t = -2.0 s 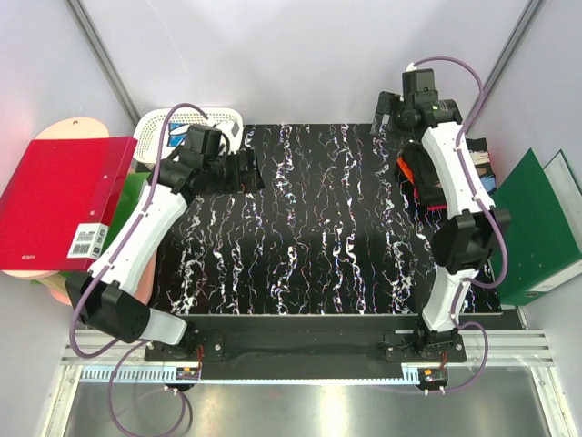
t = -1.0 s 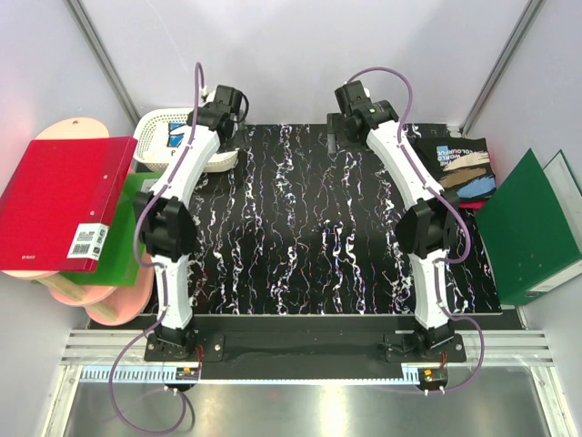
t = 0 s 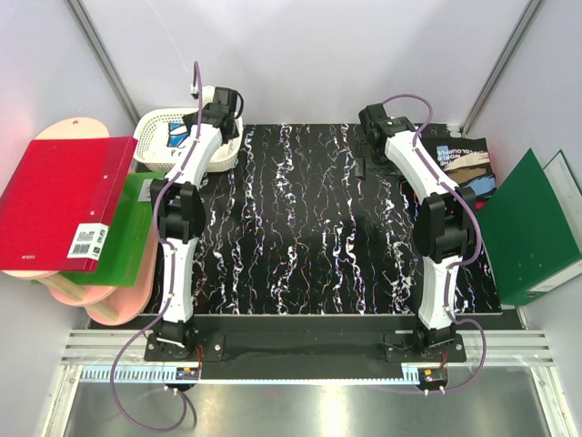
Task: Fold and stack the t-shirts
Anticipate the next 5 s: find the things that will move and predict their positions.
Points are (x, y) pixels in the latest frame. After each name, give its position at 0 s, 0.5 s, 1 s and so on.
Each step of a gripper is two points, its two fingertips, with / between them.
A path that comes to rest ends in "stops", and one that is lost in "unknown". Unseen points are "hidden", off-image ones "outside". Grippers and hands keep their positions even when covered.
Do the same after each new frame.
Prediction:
white perforated plastic basket: (188, 140) (189, 140) (191, 138) (206, 134) (243, 143) (272, 167) (273, 170) (273, 170) (279, 169) (265, 156) (227, 151)
white t-shirt with blue daisy print: (191, 141) (192, 140) (193, 138) (206, 135) hidden (274, 170) (275, 174) (275, 174) (281, 176) (266, 163) (227, 155)
robot's left gripper: (195, 146)/(221, 137) (195, 164)/(221, 158) (197, 168)/(222, 163) (208, 181)/(229, 176) (228, 184)/(228, 184) (230, 153)/(230, 153) (224, 168)/(252, 162) (248, 184)/(276, 181) (281, 202)/(281, 202) (252, 184)/(252, 184) (209, 156)/(209, 156)
robot's right gripper: (367, 179)/(396, 179) (367, 180)/(396, 179) (366, 180)/(395, 180) (365, 181)/(395, 181) (366, 184)/(396, 184) (365, 184)/(395, 184) (333, 157)/(359, 159) (312, 154)/(335, 159) (321, 152)/(346, 156) (337, 166)/(364, 169) (340, 175)/(366, 178)

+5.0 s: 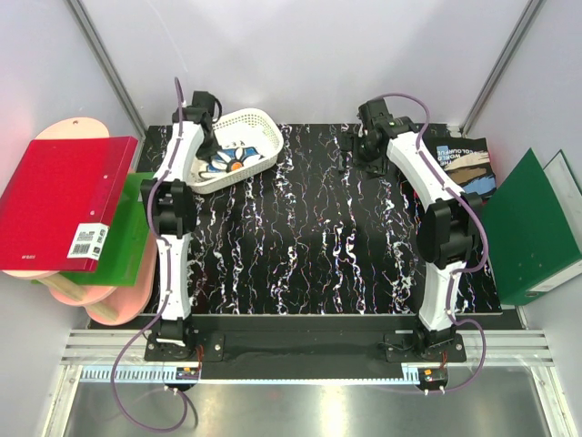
white perforated plastic basket: (227, 151) (227, 151) (227, 150) (226, 148) (222, 148) (204, 143) (191, 139) stops
white t-shirt with blue daisy print: (227, 156) (231, 132) (292, 143) (351, 218) (351, 218) (351, 218) (351, 218) (351, 218) (351, 218) (351, 218) (352, 199)
robot's left gripper: (209, 160)/(209, 160) (219, 92)/(219, 92) (294, 93)/(294, 93) (289, 186)/(316, 183) (299, 183)/(299, 183) (244, 159)/(244, 159) (250, 148)/(252, 148) (285, 200)/(309, 197) (283, 214)/(308, 211) (282, 218)/(306, 216) (280, 219)/(304, 218)
robot's right gripper: (340, 174)/(366, 177) (340, 182)/(367, 185) (358, 173)/(386, 177) (383, 156)/(413, 163) (385, 151)/(416, 158) (386, 154)/(418, 161) (385, 158)/(417, 164) (368, 182)/(397, 189) (355, 190)/(355, 190) (348, 168)/(369, 174) (341, 190)/(362, 195)

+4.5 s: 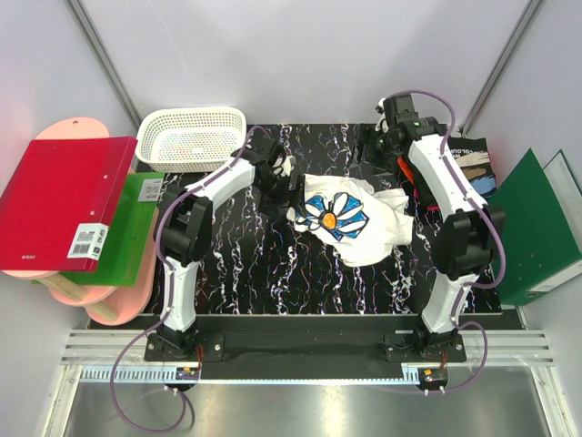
white t-shirt with blue daisy print: (351, 218) (352, 197) (354, 176) (361, 156) (359, 177) (336, 211) (336, 211) (336, 211) (336, 211) (336, 211) (314, 214)
robot's left gripper: (281, 218)/(306, 216) (279, 219)/(304, 218) (268, 221)/(293, 219) (264, 220)/(289, 219) (249, 210)/(275, 207) (249, 196)/(275, 191) (251, 191)/(277, 186) (260, 186)/(286, 180) (308, 207)/(330, 203) (321, 218)/(321, 218) (265, 191)/(265, 191)
robot's right gripper: (348, 168)/(369, 174) (341, 192)/(360, 196) (359, 165)/(359, 165) (399, 70)/(399, 70) (334, 152)/(334, 152) (312, 228)/(313, 228) (313, 193)/(342, 188) (341, 169)/(373, 166) (345, 186)/(376, 186) (341, 199)/(371, 201) (345, 205)/(374, 208)

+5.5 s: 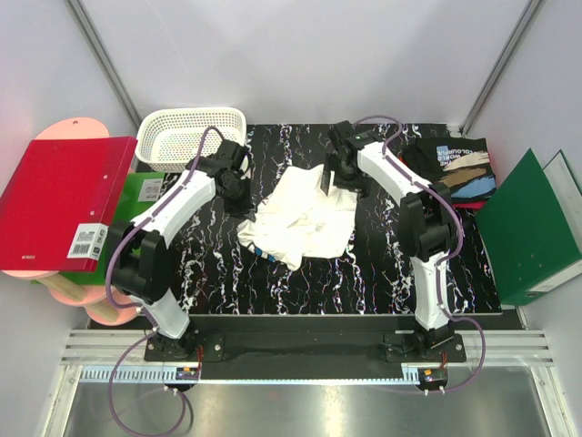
white t-shirt with blue daisy print: (302, 216) (302, 216) (302, 216) (302, 216) (302, 216) (302, 216) (303, 213) (308, 203) (314, 197) (317, 198) (320, 195)
robot's left gripper: (254, 219)/(254, 219) (254, 222)/(254, 222) (254, 220)/(254, 220) (254, 219)/(254, 219) (254, 219)/(254, 219) (254, 219)/(254, 219) (251, 219)/(259, 218) (251, 201)/(281, 198) (281, 177)/(310, 179) (298, 229)/(298, 229) (249, 229)/(249, 229)
robot's right gripper: (329, 194)/(357, 198) (306, 166)/(328, 172) (316, 168)/(317, 169) (316, 173)/(329, 178) (317, 174)/(329, 179) (315, 175)/(315, 175) (320, 164)/(320, 164) (342, 100)/(342, 100) (360, 97)/(360, 97) (360, 103)/(360, 103) (382, 105)/(382, 105)

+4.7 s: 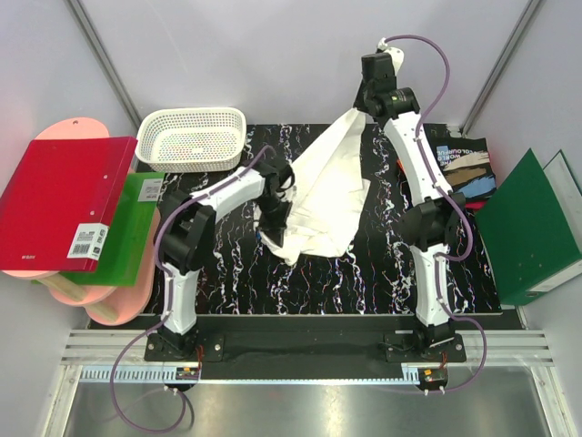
white t-shirt with blue daisy print: (317, 198) (322, 194) (325, 192) (326, 192) (327, 192) (322, 188) (317, 183) (305, 179) (313, 227) (308, 245) (319, 256)
robot's left gripper: (282, 245)/(282, 245) (241, 210)/(241, 210) (277, 205)/(306, 211) (286, 215)/(307, 230) (296, 222)/(300, 226) (278, 207)/(278, 207) (215, 156)/(215, 156) (171, 143)/(171, 143) (106, 147)/(106, 147) (202, 91)/(202, 91) (244, 172)/(244, 172)
robot's right gripper: (365, 102)/(365, 102) (389, 109)/(389, 109) (390, 108)/(390, 108) (392, 108)/(392, 108) (395, 112)/(395, 112) (393, 117)/(393, 117) (401, 104)/(401, 104) (474, 101)/(474, 101) (529, 154)/(529, 154) (462, 118)/(462, 118) (398, 171)/(398, 171)

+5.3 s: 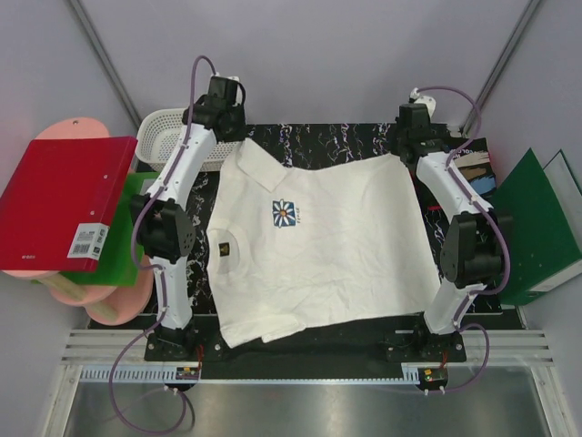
white t-shirt with blue daisy print: (318, 242) (316, 237) (314, 253) (314, 256) (314, 256) (318, 250) (315, 255) stops
robot's left gripper: (241, 138)/(241, 138) (232, 171)/(232, 171) (214, 188)/(214, 188) (213, 225)/(213, 225) (214, 229)/(214, 229) (216, 231)/(216, 231) (217, 231)/(217, 231) (216, 233)/(216, 233) (213, 246)/(216, 245) (197, 235)/(228, 226) (226, 252)/(256, 247)
robot's right gripper: (399, 146)/(399, 146) (403, 148)/(403, 148) (410, 187)/(410, 187) (408, 219)/(408, 219) (413, 213)/(413, 213) (410, 156)/(410, 156) (405, 215)/(405, 215) (416, 220)/(416, 220) (406, 210)/(434, 213) (398, 181)/(427, 187) (391, 184)/(419, 189)

